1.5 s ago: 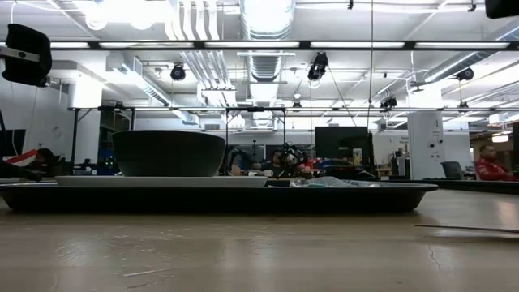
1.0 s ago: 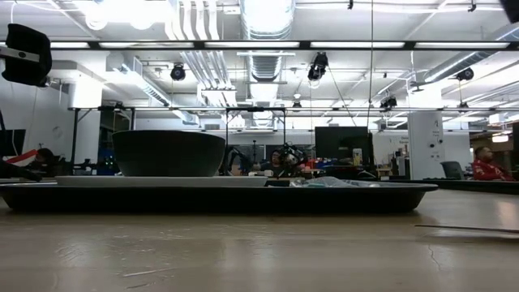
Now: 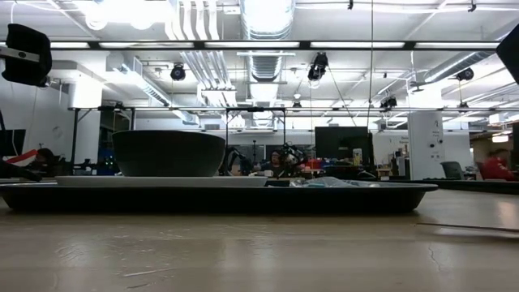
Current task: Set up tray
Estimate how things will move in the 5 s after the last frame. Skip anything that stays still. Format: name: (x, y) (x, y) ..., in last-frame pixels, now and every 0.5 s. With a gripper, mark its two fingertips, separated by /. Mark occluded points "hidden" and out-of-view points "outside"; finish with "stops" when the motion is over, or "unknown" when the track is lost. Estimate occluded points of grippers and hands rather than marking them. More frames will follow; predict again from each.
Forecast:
metal fork: (513, 230) (504, 203) (494, 175) (475, 160) (435, 164) (391, 165) (375, 173) (360, 180) (347, 186) (341, 187) (338, 187)
robot's right gripper: outside outside outside outside (463, 167)/(464, 167) (372, 169)/(373, 169) (353, 174)/(354, 174) (358, 185)/(359, 185) (353, 189)/(354, 189) (356, 204)/(357, 204) (339, 193)/(350, 195)

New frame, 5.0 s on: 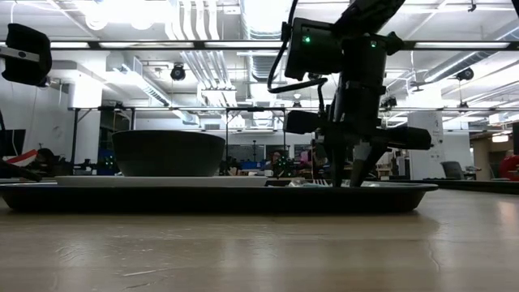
robot's right gripper: (339, 193)/(350, 195) (338, 178)/(346, 180) (308, 137)/(315, 140) (286, 118)/(293, 122) (282, 109)/(284, 110) (295, 122)/(291, 121) (333, 43)/(329, 45) (362, 54)/(359, 57) (364, 44)/(362, 46) (389, 39)/(385, 43) (411, 41)/(407, 44)

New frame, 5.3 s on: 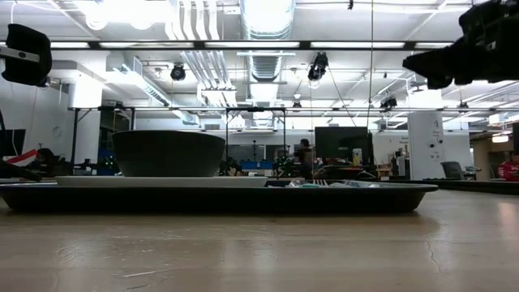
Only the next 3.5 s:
robot's right gripper: (405, 61)/(401, 64) (396, 87)/(394, 88) (395, 92)/(393, 93) stops

